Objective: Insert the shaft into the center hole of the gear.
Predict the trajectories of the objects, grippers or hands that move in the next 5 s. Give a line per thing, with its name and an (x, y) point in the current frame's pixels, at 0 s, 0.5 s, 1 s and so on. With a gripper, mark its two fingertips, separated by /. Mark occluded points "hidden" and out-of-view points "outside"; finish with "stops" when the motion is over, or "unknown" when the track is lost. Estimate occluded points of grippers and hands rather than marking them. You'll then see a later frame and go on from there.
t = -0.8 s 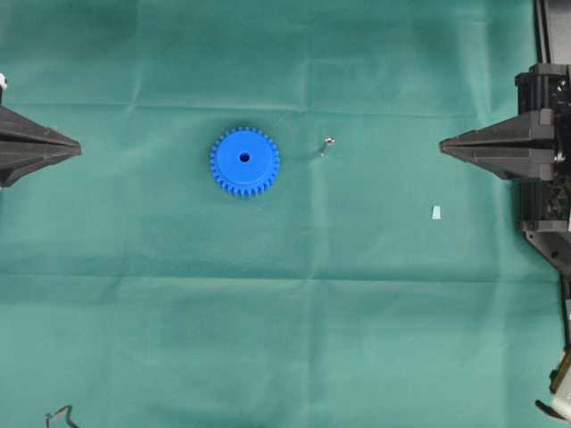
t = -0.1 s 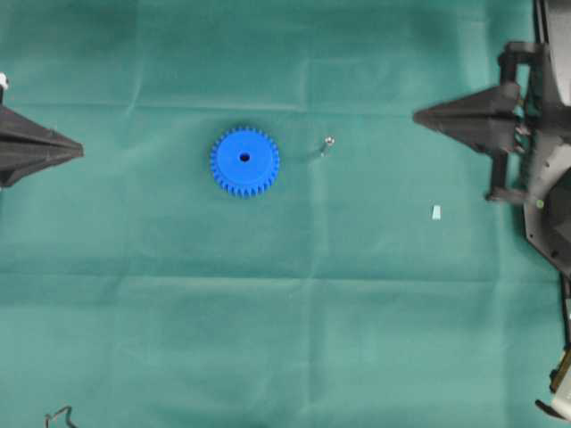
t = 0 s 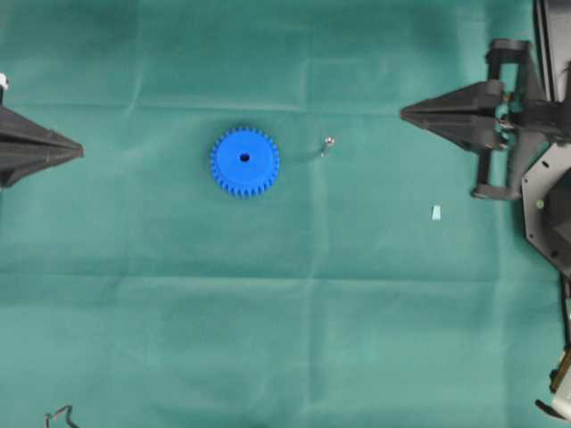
small metal shaft: (327, 146) (327, 146) (328, 145) (328, 143) (328, 142) (328, 135) (316, 128) (276, 133) (243, 136) (244, 147) (244, 154)
robot's right gripper: (408, 119)/(408, 114) (336, 152)/(346, 101) (322, 158)/(335, 114) (319, 156)/(331, 116) (324, 145)/(326, 136) (324, 133)/(327, 123) (330, 127)/(333, 116) (271, 136)/(273, 125) (243, 135)/(246, 124) (238, 149)/(241, 139) (239, 156)/(241, 146)

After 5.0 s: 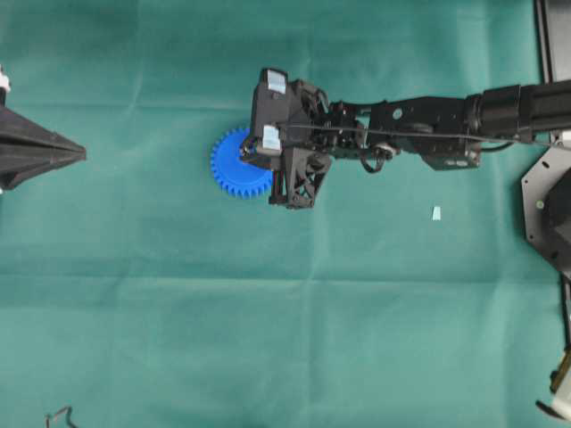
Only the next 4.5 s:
small metal shaft: (244, 154) (244, 154) (244, 154) (250, 138) (279, 145) (309, 154) (319, 151) (324, 146) stops
robot's right gripper: (239, 156)/(241, 146) (238, 156)/(241, 146) (238, 156)/(241, 146) (245, 137)/(247, 127) (301, 148)/(303, 137) (310, 161)/(312, 151) (317, 149)/(319, 139) stops

